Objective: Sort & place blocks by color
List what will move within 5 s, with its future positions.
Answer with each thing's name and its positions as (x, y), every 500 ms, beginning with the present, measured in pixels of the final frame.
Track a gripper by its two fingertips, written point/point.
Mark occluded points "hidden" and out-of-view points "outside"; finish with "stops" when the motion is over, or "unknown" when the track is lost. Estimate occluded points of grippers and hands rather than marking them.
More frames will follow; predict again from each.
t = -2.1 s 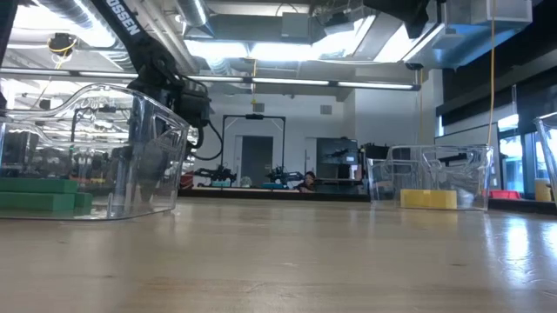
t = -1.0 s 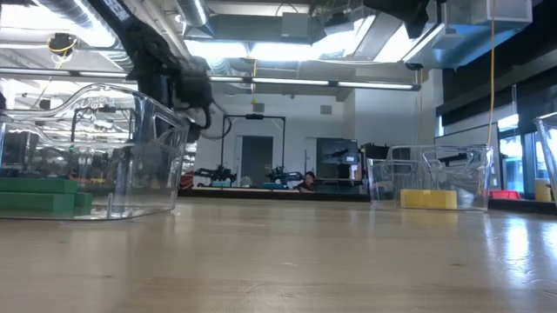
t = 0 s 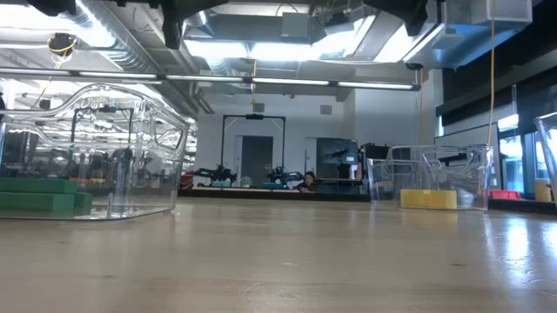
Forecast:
robot's left gripper: outside outside outside outside outside outside outside outside outside (283, 3)/outside (236, 12)/outside
robot's right gripper: outside/(363, 3) outside/(363, 3) outside/(362, 1) outside outside outside outside outside outside outside (361, 9)/(359, 17)

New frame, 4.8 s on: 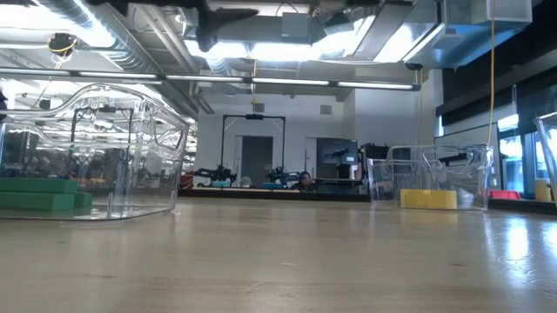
brown wooden block: hidden (391, 3) (389, 2) (388, 2) (425, 17) (520, 54) hidden hidden hidden hidden hidden
clear plastic bin: (549, 158) (549, 158) (549, 158) (549, 158) (549, 158) (549, 158) (547, 161) (544, 164) stops
robot's left gripper: (259, 11)/outside (224, 6)/outside (227, 7)/outside (227, 8)/outside (227, 10)/outside (227, 10)/outside (227, 12)/outside (226, 12)/outside (225, 4)/outside outside outside
robot's right gripper: outside/(320, 4) outside/(378, 8) outside outside/(377, 1) outside/(370, 14) (520, 50)/(503, 73) outside outside outside outside outside/(361, 19)

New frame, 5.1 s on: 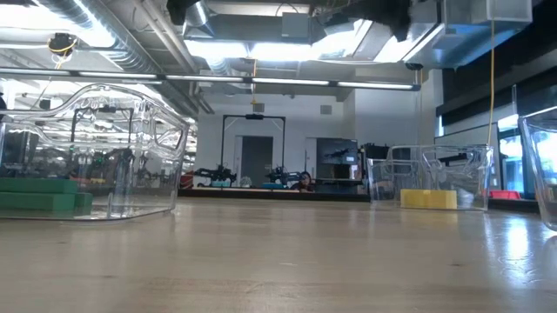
brown wooden block: hidden hidden hidden hidden hidden hidden hidden hidden (24, 9) (191, 3) (259, 10)
robot's left gripper: outside outside outside outside outside outside outside outside outside (227, 1)/outside (267, 14)/outside
robot's right gripper: outside/(344, 16) outside outside/(332, 0) outside/(333, 18) outside/(333, 20) outside/(333, 20) outside/(334, 21) outside/(334, 22) outside/(334, 25) outside/(334, 25) outside/(333, 16)

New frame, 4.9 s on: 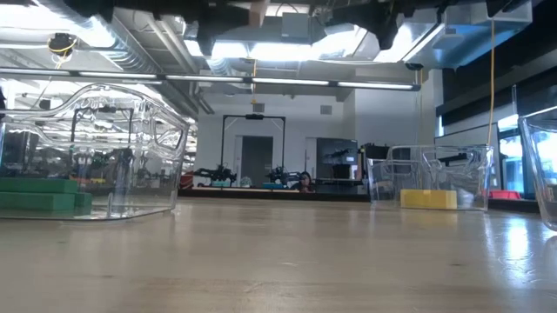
brown wooden block: (259, 10) (261, 10) (295, 14) (306, 13) (330, 14) (361, 16) (391, 17) hidden hidden hidden hidden
robot's left gripper: (265, 13)/outside (268, 15)/(269, 1) (294, 12)/outside (315, 13)/outside (312, 9)/outside (292, 20)/outside (231, 17)/outside stops
robot's right gripper: outside/(333, 17) outside/(333, 14) outside/(317, 25) outside/(298, 17) outside/(298, 6) outside/(319, 15) (375, 6)/(373, 21) (374, 3)/(372, 20) outside outside outside

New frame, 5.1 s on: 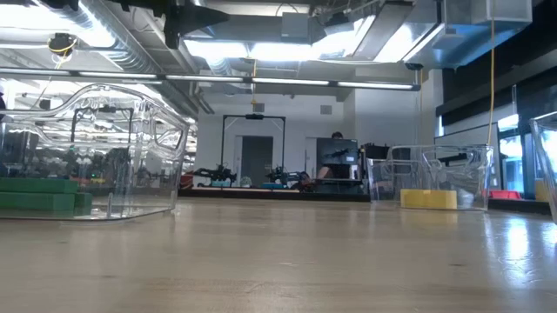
robot's left gripper: (230, 16)/outside (230, 17)/outside (230, 16)/outside outside outside outside outside outside outside (139, 7)/(138, 7) (137, 57)/(137, 57)
robot's right gripper: outside outside outside outside/(385, 28) outside/(329, 11) outside stops

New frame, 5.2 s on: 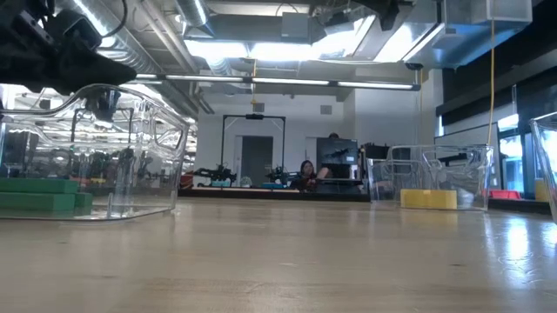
robot's right gripper: outside outside outside outside outside (450, 7)/(434, 30) (444, 48)/(430, 68) (458, 66)/(437, 81) stops

